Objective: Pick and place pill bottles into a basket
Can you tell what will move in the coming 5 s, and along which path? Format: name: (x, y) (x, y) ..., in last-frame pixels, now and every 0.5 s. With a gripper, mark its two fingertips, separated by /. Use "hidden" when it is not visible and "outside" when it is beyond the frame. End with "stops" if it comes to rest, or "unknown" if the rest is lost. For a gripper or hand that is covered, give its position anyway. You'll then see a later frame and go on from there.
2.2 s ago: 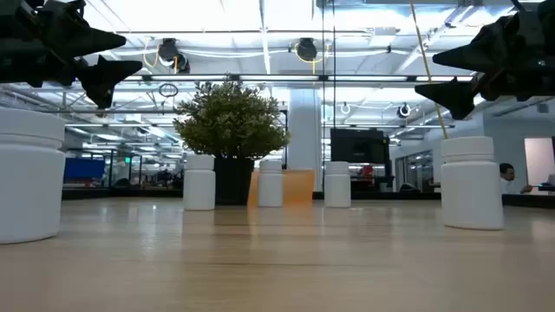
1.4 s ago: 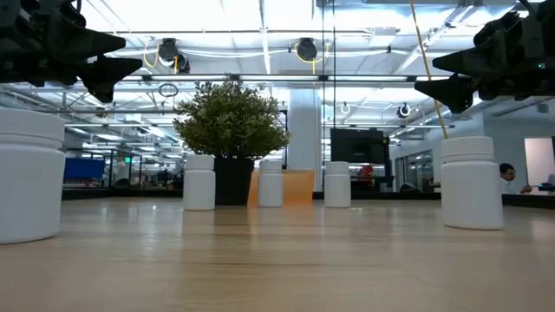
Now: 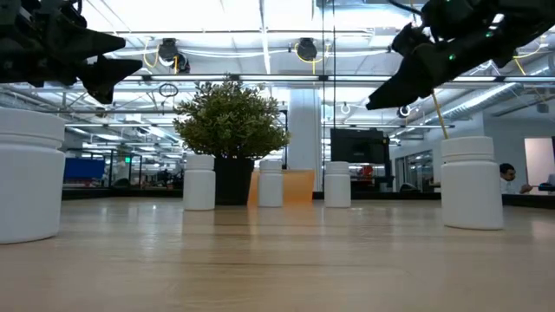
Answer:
white pill bottle: (337, 185) (337, 185) (337, 185) (337, 185) (337, 185) (337, 185) (337, 185) (337, 185) (337, 185) (338, 182) (339, 168)
robot's right gripper: (367, 99)/(365, 107) (362, 121)/(362, 131) (358, 136)/(359, 146) (355, 152)/(357, 164) (342, 166)/(346, 176) (344, 165)/(344, 177) (346, 172)/(345, 179) (340, 168)/(339, 174) (338, 185)/(338, 187) (328, 193)/(329, 196) (333, 200)/(333, 202)

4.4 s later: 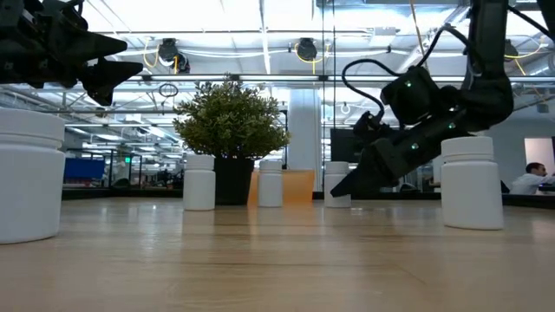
white pill bottle: (337, 185) (339, 171) (340, 157) (339, 130) (330, 84) (323, 63) (328, 63) (330, 63) (327, 56) (318, 50) (311, 53)
robot's left gripper: (143, 66)/(126, 46) (142, 66)/(124, 44) (142, 66)/(124, 44) (141, 65)/(122, 43) (163, 37)/(149, 12) (235, 6)/outside (290, 23)/(289, 1) (310, 45)/(311, 24) (317, 44)/(319, 23) (318, 48)/(320, 28) (316, 49)/(318, 29)
robot's right gripper: (331, 195)/(332, 197) (333, 200)/(333, 201) (332, 199)/(333, 200) (336, 135)/(334, 141) (320, 91)/(317, 101) (319, 76)/(314, 87) (326, 72)/(319, 86) (327, 73)/(320, 86) (325, 68)/(318, 81) (312, 58)/(305, 71) (309, 66)/(302, 78)

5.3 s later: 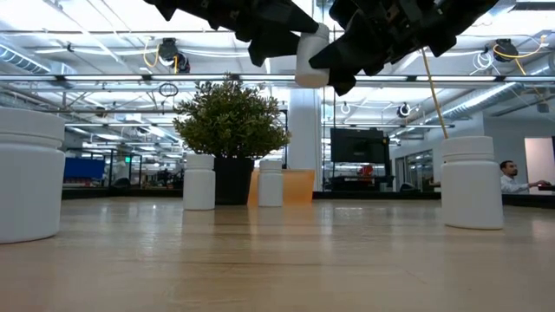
white pill bottle: (313, 55) (312, 52) (311, 58) (303, 69) (287, 69) (270, 77) (270, 81) (270, 86) (275, 84) (281, 74) (274, 68)
robot's left gripper: (315, 49)/(317, 28) (317, 42)/(318, 20) (313, 43)/(313, 21) (300, 48)/(299, 29) (291, 60)/(290, 44) (277, 71)/(275, 55) (276, 81)/(276, 66) (278, 83)/(279, 70) (278, 80)/(279, 72) (279, 70)/(280, 63) (275, 57)/(278, 52)
robot's right gripper: (309, 66)/(302, 78) (308, 64)/(301, 76) (308, 72)/(301, 84) (300, 78)/(293, 90) (284, 76)/(278, 89) (267, 89)/(261, 102) (268, 91)/(262, 104) (268, 95)/(262, 106) (274, 85)/(265, 99) (339, 95)/(321, 115) (353, 100)/(335, 119)

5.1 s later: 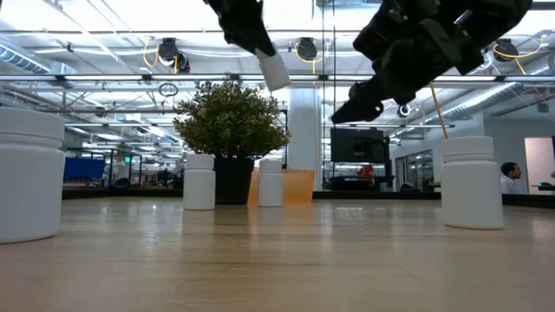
white pill bottle: (272, 68) (267, 57) (257, 93) (268, 113) hidden hidden hidden hidden (264, 162) hidden hidden
robot's left gripper: (271, 60)/(274, 55) (265, 50)/(268, 48) (255, 84)/(259, 84) (267, 98)/(270, 98) (256, 106)/(257, 105) (261, 109)/(262, 107) (261, 131)/(262, 129) (264, 135)/(265, 133) (265, 154)/(266, 153) (262, 156)/(264, 155) (261, 159)/(263, 158)
robot's right gripper: (352, 102)/(334, 120) (349, 100)/(331, 117) (338, 89)/(319, 106) (344, 91)/(322, 107) (355, 102)/(329, 115) (359, 97)/(332, 113) (359, 96)/(332, 112) (359, 96)/(332, 112) (364, 97)/(335, 113) stops

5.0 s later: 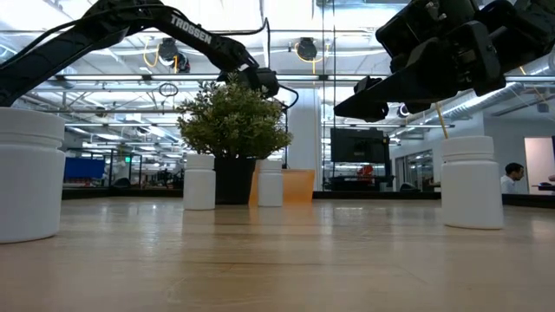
robot's left gripper: (261, 159)/(263, 158) (261, 168)/(263, 167) (261, 169)/(263, 169) (261, 169)/(264, 168) (258, 170)/(260, 169) (260, 153)/(264, 151) (257, 113)/(260, 110) (237, 44)/(238, 30) (191, 38)/(192, 21) (168, 130)/(172, 125) (158, 182)/(160, 179)
robot's right gripper: (365, 97)/(336, 112) (367, 97)/(337, 113) (368, 98)/(337, 114) (368, 98)/(337, 114) (370, 102)/(339, 118) (371, 105)/(340, 120) (372, 107)/(340, 121) (369, 109)/(340, 124) (355, 110)/(333, 124) stops

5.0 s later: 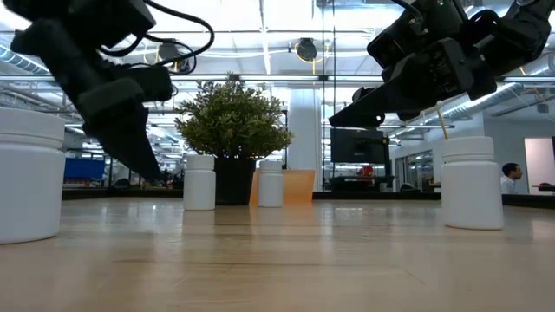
white pill bottle: (199, 182) (199, 182) (199, 182) (199, 182) (199, 182) (199, 182) (199, 182) (199, 182) (199, 182) (225, 165) (269, 136)
robot's left gripper: (158, 182)/(160, 179) (162, 195)/(160, 195) (168, 186)/(168, 182) (165, 193)/(161, 194) (169, 198)/(161, 198) (173, 192)/(168, 190) (182, 190)/(177, 191) (203, 208)/(202, 215) (207, 207)/(207, 213) (220, 198)/(222, 197) (271, 177)/(274, 173)
robot's right gripper: (352, 110)/(331, 123) (352, 109)/(330, 122) (353, 110)/(331, 123) (351, 106)/(329, 120) (350, 104)/(328, 117) (350, 104)/(328, 117) (350, 104)/(328, 117) (349, 102)/(328, 116) (350, 102)/(328, 116) (352, 99)/(329, 115) (355, 49)/(328, 72)

